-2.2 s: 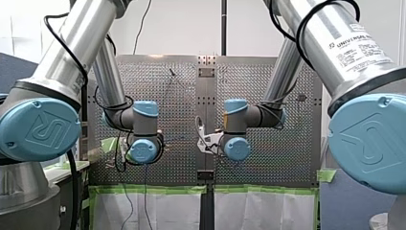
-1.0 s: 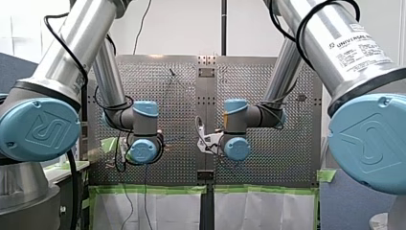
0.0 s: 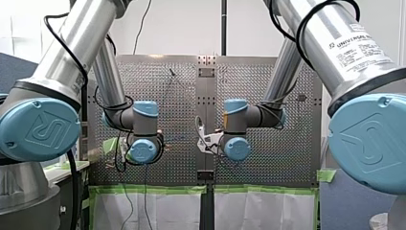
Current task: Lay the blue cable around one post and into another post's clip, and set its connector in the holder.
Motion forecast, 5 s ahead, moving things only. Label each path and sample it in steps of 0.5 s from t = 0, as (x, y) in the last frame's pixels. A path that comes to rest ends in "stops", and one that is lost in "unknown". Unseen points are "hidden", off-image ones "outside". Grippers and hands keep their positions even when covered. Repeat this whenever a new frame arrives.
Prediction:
blue cable: (146, 175) (146, 175) (146, 175) (147, 176) (148, 175) (150, 174) (153, 170) (156, 164) (160, 158) (158, 145) (154, 135)
robot's left gripper: (159, 140) (159, 140) (159, 140) (160, 146) (160, 146) (160, 146) (159, 146) (160, 128) (163, 106) (161, 83) (153, 57)
robot's right gripper: (220, 136) (220, 136) (220, 136) (220, 135) (218, 133) (211, 127) (209, 124) (209, 100) (218, 75) (221, 51) (224, 46)

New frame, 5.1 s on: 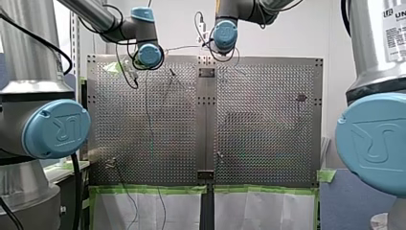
blue cable: (153, 133) (156, 129) (158, 127) (157, 127) (156, 129) (158, 131) (163, 133) (169, 135) (178, 140) (181, 142) (180, 144)
robot's left gripper: (153, 54) (153, 49) (154, 53) (153, 58) (152, 71) (156, 74) (159, 81) stops
robot's right gripper: (224, 47) (228, 40) (229, 46) (232, 53) (238, 58) (249, 71) (253, 84) (255, 112) (274, 147) (288, 166) (292, 175)

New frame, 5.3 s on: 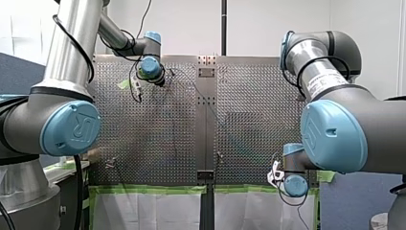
blue cable: (176, 145) (171, 147) (175, 147) (182, 146) (189, 144) (183, 140) (180, 141) (179, 141) (178, 141) stops
robot's right gripper: (292, 185) (290, 200) (289, 218) (281, 201) (283, 180) (278, 154) (277, 163) (276, 163) (275, 164) (272, 164) (271, 164)

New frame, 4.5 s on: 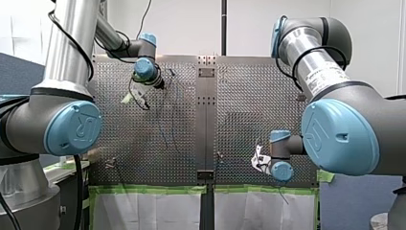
robot's left gripper: (161, 85) (158, 85) (157, 83) (154, 80) (149, 77) (156, 78) (164, 107) (163, 134) (180, 140) (193, 152) (199, 149)
robot's right gripper: (272, 164) (271, 164) (271, 164) (271, 164) (271, 164) (271, 166) (270, 165) (271, 167) (267, 169) (262, 166) (257, 163)

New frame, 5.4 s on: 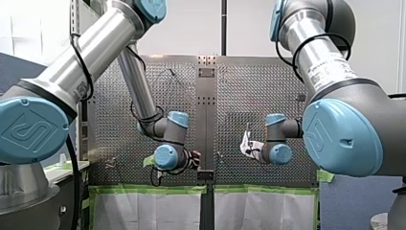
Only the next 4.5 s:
robot's left gripper: (197, 162) (196, 175) (195, 179) (202, 171) (207, 166) (207, 164) (209, 159) (211, 158) (211, 159) (211, 163)
robot's right gripper: (252, 151) (248, 152) (248, 152) (248, 153) (247, 154) (245, 150) (249, 143) (258, 148) (264, 157) (266, 156)

